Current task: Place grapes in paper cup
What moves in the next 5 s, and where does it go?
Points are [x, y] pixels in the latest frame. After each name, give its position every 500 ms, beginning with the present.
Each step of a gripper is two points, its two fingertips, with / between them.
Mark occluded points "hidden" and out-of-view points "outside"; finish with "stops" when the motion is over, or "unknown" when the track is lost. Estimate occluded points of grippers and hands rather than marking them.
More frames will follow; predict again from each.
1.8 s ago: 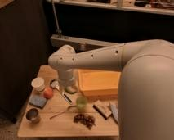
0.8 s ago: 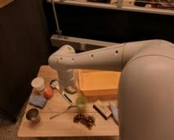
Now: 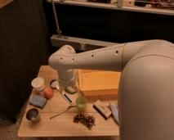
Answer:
bunch of dark grapes: [85, 120] [85, 120] [85, 120] [85, 120] [85, 120] [85, 120] [85, 120] [85, 120] [84, 120] [82, 119] [76, 119]
robot's right gripper: [60, 92]/[78, 90] [65, 91]/[83, 91] [71, 96]/[90, 100] [77, 105]/[95, 110] [81, 112]/[98, 116] [81, 112]/[98, 116] [81, 116]/[97, 119] [80, 119]/[96, 121] [79, 121]/[93, 123] [83, 122]/[87, 123] [78, 121]/[80, 121]

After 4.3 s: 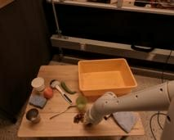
bunch of dark grapes: [84, 120] [78, 119] [72, 115] [62, 100] [52, 84] [45, 72] [46, 74] [47, 76] [47, 77] [47, 75] [46, 73]
robot's right gripper: [81, 122]/[89, 123] [81, 122]/[82, 122] [75, 121]/[76, 120] [67, 105]/[69, 105] [56, 87]/[57, 86] [45, 71]/[46, 71] [45, 70]/[46, 70] [47, 76]/[48, 76] [47, 76]/[48, 76] [45, 73]/[46, 73] [45, 72]/[47, 73]

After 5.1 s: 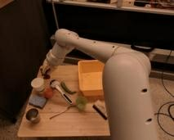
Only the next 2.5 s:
bunch of dark grapes: [46, 73] [42, 74] [39, 75] [37, 77] [37, 78] [37, 79]
robot's right gripper: [45, 72]/[46, 72] [43, 75]/[44, 75] [37, 76]/[38, 76] [34, 76]/[35, 76] [34, 77]/[36, 77] [31, 78]/[41, 78]

